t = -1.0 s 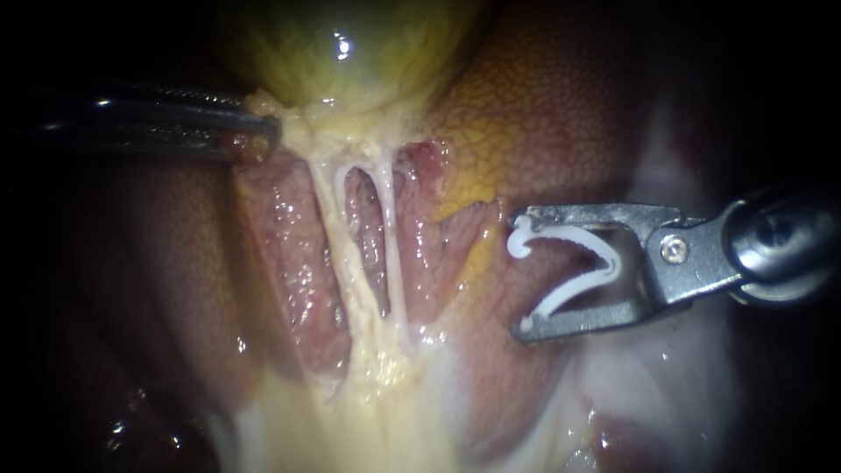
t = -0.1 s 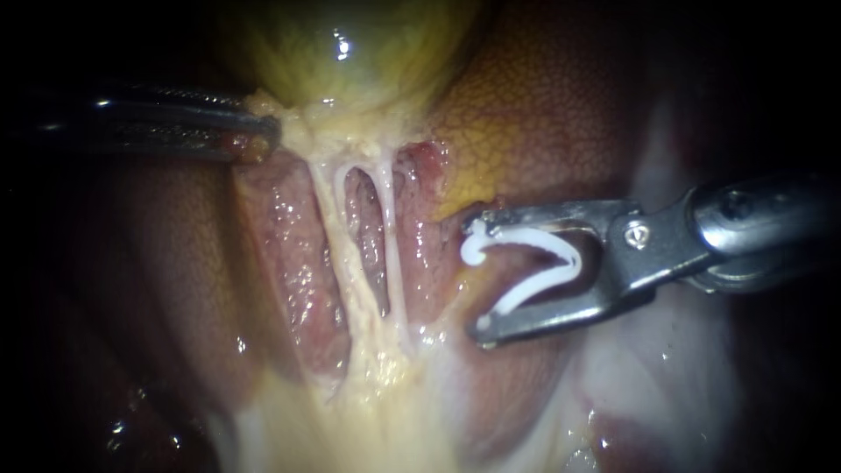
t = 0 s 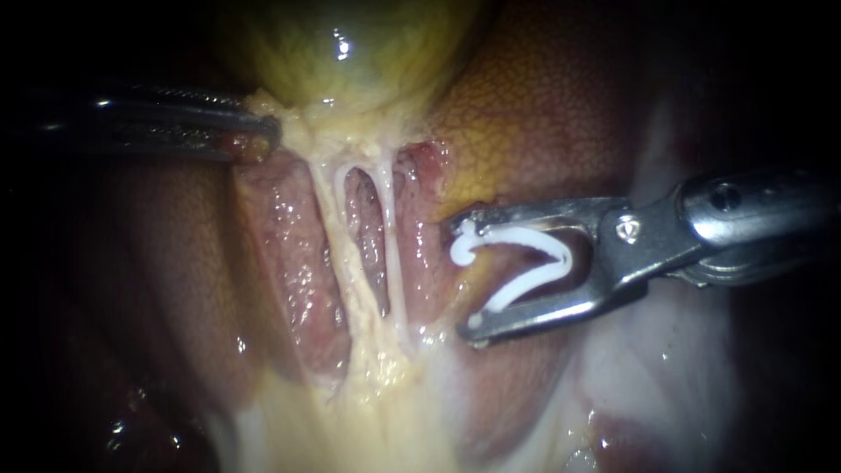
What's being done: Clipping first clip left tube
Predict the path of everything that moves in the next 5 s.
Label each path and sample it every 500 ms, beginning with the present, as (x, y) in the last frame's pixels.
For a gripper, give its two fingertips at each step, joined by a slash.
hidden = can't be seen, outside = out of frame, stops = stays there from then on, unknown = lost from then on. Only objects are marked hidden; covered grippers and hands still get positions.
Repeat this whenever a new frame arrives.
white surgical clip: (510, 271) (473, 276) (431, 295) (425, 295) (418, 293) (411, 286) (392, 304) (373, 337) (350, 362) (342, 368) (337, 364)
right gripper: (449, 223)/(460, 336) (416, 236)/(432, 339) (377, 264)/(396, 359) (375, 265)/(392, 355) (370, 264)/(385, 349) (362, 260)/(379, 342) (340, 286)/(365, 363) (317, 319)/(351, 398) (291, 343)/(327, 428) (281, 348)/(318, 435) (277, 356)/(304, 421)

